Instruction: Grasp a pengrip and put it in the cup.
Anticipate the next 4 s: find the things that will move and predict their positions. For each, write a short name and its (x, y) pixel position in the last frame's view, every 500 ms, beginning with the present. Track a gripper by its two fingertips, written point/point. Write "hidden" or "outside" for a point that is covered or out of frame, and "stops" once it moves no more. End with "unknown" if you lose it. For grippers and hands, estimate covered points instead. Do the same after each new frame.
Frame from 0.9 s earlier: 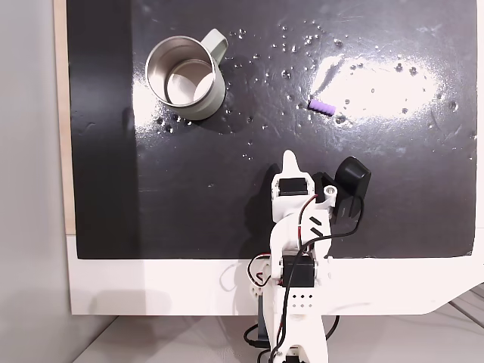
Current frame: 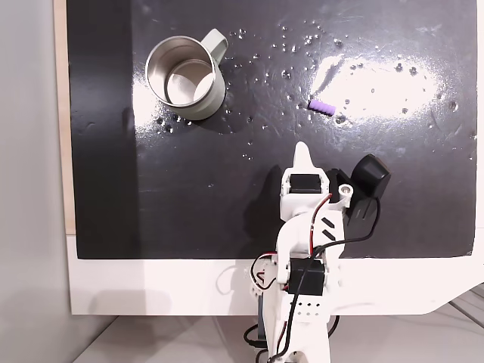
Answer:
white robot gripper: (301, 142)/(301, 147) (320, 119)/(318, 132) (327, 107)/(325, 123) (327, 101)/(324, 119) (327, 95)/(323, 116) (326, 102)/(323, 114) (287, 94)/(287, 105) (239, 84)/(242, 94) (192, 73)/(197, 84)

